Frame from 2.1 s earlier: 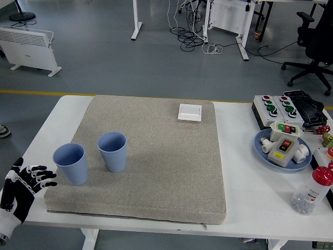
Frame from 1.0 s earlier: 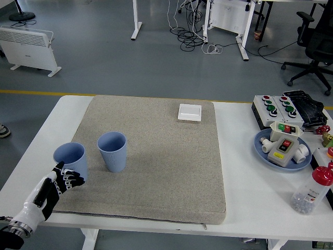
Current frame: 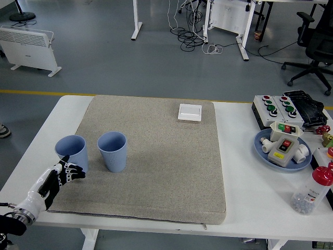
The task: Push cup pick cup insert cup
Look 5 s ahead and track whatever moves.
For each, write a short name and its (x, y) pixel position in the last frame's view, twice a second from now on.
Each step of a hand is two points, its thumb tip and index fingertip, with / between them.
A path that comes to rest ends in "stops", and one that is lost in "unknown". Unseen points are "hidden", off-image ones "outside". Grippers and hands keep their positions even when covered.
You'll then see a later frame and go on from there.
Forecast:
blue ribbed plastic cup: (73, 155) (74, 149) (75, 144) (76, 139) (77, 136) (79, 132) stops
black and white robot hand: (68, 156)/(81, 169) (73, 150)/(85, 162) (74, 144)/(84, 156) (73, 139)/(82, 151) (72, 134)/(82, 146) (73, 128)/(83, 141) (73, 126)/(82, 138) (63, 121)/(72, 133) (87, 106)/(91, 106) (114, 134)/(114, 107) (119, 159)/(124, 125)

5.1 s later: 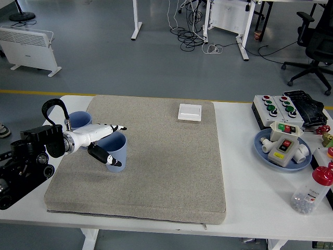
blue ribbed plastic cup: (113, 151) (113, 152) (104, 125) (86, 101) (76, 99) (73, 104) (72, 103) (77, 121) (79, 125) stops
black and white robot hand: (120, 165)/(126, 129) (117, 159)/(127, 134) (109, 132)/(116, 106) (92, 108)/(97, 81) (83, 105)/(86, 79) (80, 110)/(83, 84) (78, 109)/(81, 84) (81, 111)/(79, 89) (68, 83)/(63, 65) (52, 46)/(43, 34) (12, 80)/(21, 74)

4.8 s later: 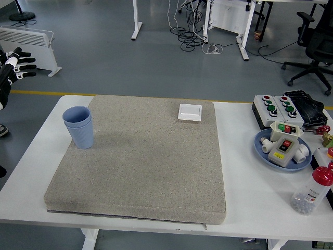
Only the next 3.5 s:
black and white robot hand: (19, 49)/(30, 54) (0, 128)/(8, 105) (0, 164)/(12, 140) (0, 161)/(9, 136) (0, 160)/(11, 136) (0, 160)/(13, 136) stops

